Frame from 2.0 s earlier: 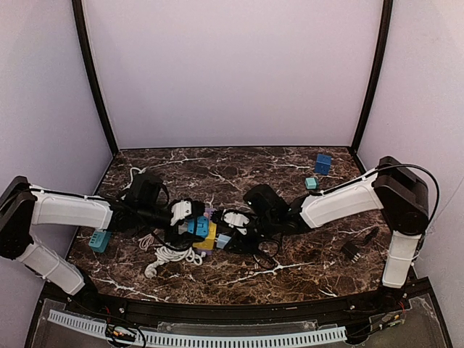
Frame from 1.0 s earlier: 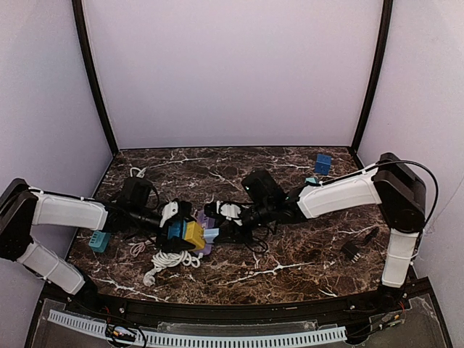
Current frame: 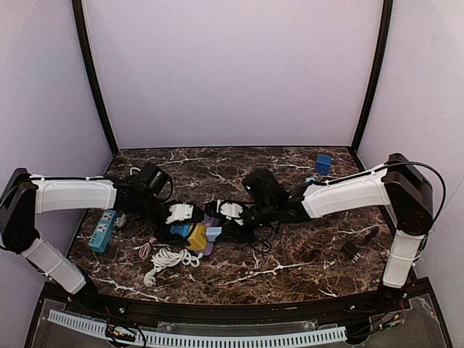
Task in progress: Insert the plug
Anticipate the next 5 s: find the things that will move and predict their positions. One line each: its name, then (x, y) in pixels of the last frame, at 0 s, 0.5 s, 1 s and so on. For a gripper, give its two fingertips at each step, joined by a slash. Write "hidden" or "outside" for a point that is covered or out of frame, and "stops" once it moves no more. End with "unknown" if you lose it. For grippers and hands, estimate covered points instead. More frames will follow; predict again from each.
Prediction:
light blue charger plug: (214, 233) (224, 240) (234, 246) (235, 237) (234, 230) (234, 228) (234, 229) (233, 230) (231, 228) (231, 229) (228, 245)
yellow cube socket: (195, 237) (200, 240) (205, 244) stops
bright blue square adapter: (181, 231) (186, 233) (192, 236) stops
robot's left gripper: (192, 224)/(188, 245) (195, 227)/(191, 247) (201, 231)/(196, 251) (218, 216)/(211, 242) (231, 217)/(228, 234) (230, 225)/(229, 231) (231, 230)/(230, 237) (230, 228)/(230, 235) (229, 227)/(229, 234) (229, 228)/(229, 234) (213, 202)/(208, 233)
robot's right gripper: (216, 239)/(216, 230) (218, 241)/(219, 232) (234, 252)/(236, 243) (237, 243)/(239, 233) (231, 242)/(233, 231) (231, 236)/(233, 225) (235, 238)/(238, 217) (236, 235)/(236, 222) (231, 235)/(232, 222) (231, 235)/(232, 229) (228, 250)/(229, 243)

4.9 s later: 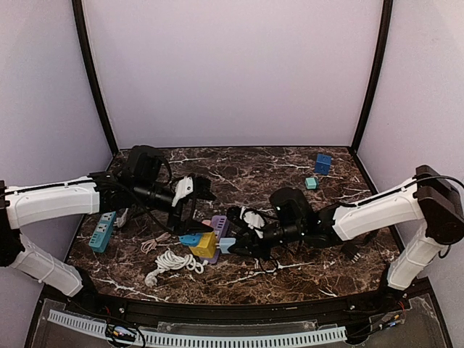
light blue charger plug: (228, 245) (227, 246) (225, 248) (228, 250) (234, 246) (238, 242) (238, 241) (238, 241) (239, 241) (239, 241) (244, 242)
yellow cube socket: (204, 245) (204, 244) (207, 244) (210, 244) (215, 242) (218, 239) (218, 239) (218, 239) (218, 239) (219, 239) (223, 238)
bright blue square adapter: (191, 239) (191, 236) (195, 234) (199, 234) (206, 233) (209, 231) (209, 231) (209, 231) (209, 231) (210, 231) (214, 230)
purple power strip: (214, 239) (214, 239) (215, 239) (217, 239) (220, 236) (222, 235) (222, 235) (222, 235) (222, 235) (223, 234) (226, 233)
coiled white cord: (174, 265) (174, 265) (174, 265) (175, 265) (182, 265) (186, 264) (186, 264) (186, 264) (186, 264) (188, 264) (192, 263)
thin pink cable: (152, 244) (152, 244) (153, 243) (156, 239) (160, 241) (163, 241) (163, 241) (163, 241) (163, 241) (164, 242) (168, 242)
robot's left gripper: (216, 200)/(213, 230) (203, 225)/(192, 254) (206, 227)/(199, 251) (207, 230)/(203, 250) (212, 227)/(209, 247) (216, 226)/(213, 246) (216, 227)/(214, 246) (217, 227)/(214, 247) (216, 227)/(214, 247) (216, 227)/(214, 247) (222, 226)/(220, 246)
robot's right gripper: (228, 249)/(230, 243) (227, 251)/(229, 244) (225, 252)/(226, 246) (228, 254)/(230, 248) (234, 250)/(236, 244) (237, 246)/(239, 240) (237, 249)/(239, 242) (237, 245)/(239, 239) (238, 246)/(239, 239) (238, 246)/(239, 240) (243, 248)/(244, 242)

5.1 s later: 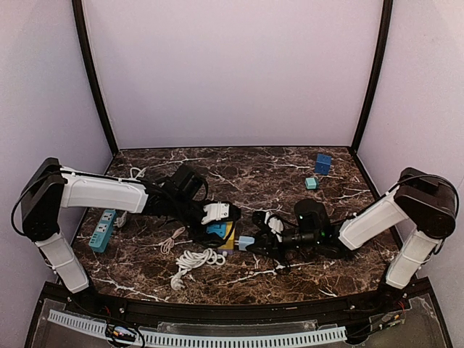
robot's right gripper: (246, 248)/(247, 242) (250, 243)/(251, 237) (250, 243)/(252, 237) (252, 245)/(253, 239) (250, 244)/(252, 239) (250, 244)/(251, 238) (249, 244)/(251, 238) (249, 243)/(250, 237) (248, 243)/(249, 237) (246, 243)/(248, 237) (242, 239)/(243, 233)

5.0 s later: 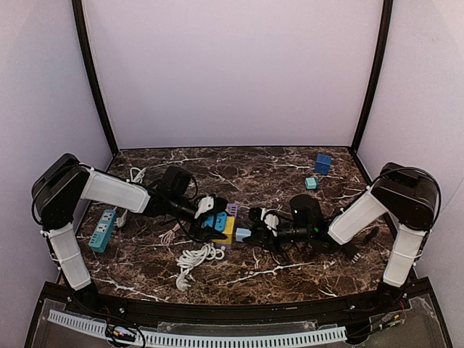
light blue charger plug: (244, 235) (240, 232) (235, 227) (235, 226) (235, 229) (235, 230) (233, 231) (234, 234) stops
yellow cube socket: (224, 231) (221, 228) (218, 224) (218, 223) (219, 226) (218, 227) stops
bright blue square adapter: (215, 221) (213, 219) (210, 214) (210, 213) (210, 218) stops
robot's left gripper: (230, 221)/(226, 240) (226, 219)/(223, 238) (225, 215)/(223, 233) (225, 213)/(223, 231) (227, 215)/(225, 234) (225, 220)/(222, 239) (224, 219)/(221, 237) (226, 221)/(222, 240) (224, 212)/(219, 241) (189, 180)/(200, 210) (140, 196)/(162, 209)
robot's right gripper: (242, 240)/(243, 233) (237, 235)/(238, 229) (232, 231)/(233, 225) (233, 231)/(235, 225) (235, 233)/(237, 227) (232, 237)/(233, 231) (230, 236)/(231, 230) (236, 230)/(240, 212) (245, 229)/(256, 202) (224, 231)/(232, 202) (214, 239)/(219, 215)

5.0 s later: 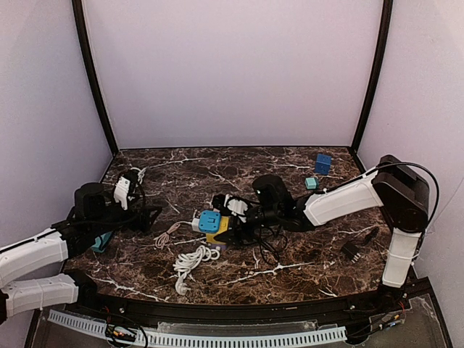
light blue charger plug: (235, 235) (235, 235) hidden hidden hidden (251, 173) stops
yellow cube socket: (217, 231) (217, 230) (223, 213) (240, 175) (246, 165) stops
bright blue square adapter: (210, 221) (210, 220) (218, 201) (237, 163) (243, 152) stops
purple power strip: (220, 226) (220, 226) (229, 211) (251, 178) (258, 169) stops
coiled white cord: (193, 263) (193, 263) (199, 242) (214, 195) (218, 181) stops
thin pink cable: (166, 236) (167, 234) (182, 210) (216, 162) (225, 149) (225, 149) (225, 149) (225, 149) (225, 149) (225, 149) hidden
teal power strip: (102, 231) (102, 231) (102, 231) (102, 231) (102, 231) (102, 231) (102, 231) (110, 220) (125, 185) (177, 163) (232, 215)
robot's left gripper: (139, 196)/(160, 208) (119, 191)/(141, 197) (117, 190)/(139, 195) (116, 189)/(138, 194) (110, 187)/(133, 190) (94, 172)/(115, 184) (91, 229)/(110, 237) (98, 238)/(107, 243) (107, 207)/(115, 214) (170, 165)/(175, 178) (228, 209)/(230, 222)
robot's right gripper: (214, 239)/(219, 215) (215, 235)/(219, 219) (217, 218)/(225, 205) (237, 167)/(250, 162) (236, 165)/(259, 157) (256, 144)/(282, 137) (259, 168)/(284, 161) (259, 173)/(283, 166) (269, 167)/(294, 160) (288, 159)/(314, 156) (309, 167)/(336, 167)

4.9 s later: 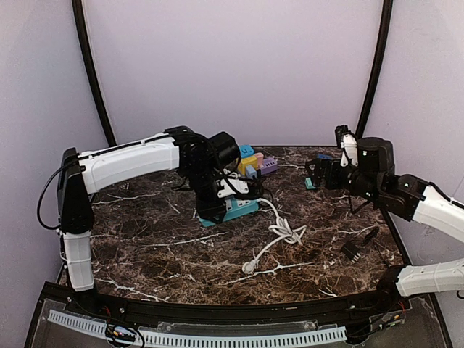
teal power strip: (228, 211) (244, 225) (225, 229) (210, 221) (205, 224) (206, 259) stops
dark blue cube socket: (323, 164) (323, 164) (323, 164) (323, 164) (323, 164) hidden (323, 164) (323, 164) (321, 164) (318, 153) (276, 115)
robot's left gripper: (218, 208)/(220, 221) (233, 221)/(234, 235) (211, 233)/(211, 247) (196, 214)/(199, 226) (196, 228)/(196, 241) (197, 255)/(195, 268) (211, 236)/(208, 263) (177, 189)/(182, 211) (174, 199)/(180, 219) (174, 197)/(180, 217) (170, 154)/(178, 177)
robot's right gripper: (307, 164)/(334, 164) (307, 173)/(334, 172) (299, 182)/(325, 179) (287, 189)/(307, 183) (252, 227)/(267, 209) (269, 198)/(292, 188) (315, 152)/(340, 156) (309, 157)/(325, 147) (315, 174)/(325, 161) (317, 165)/(324, 158) (262, 101)/(269, 87)

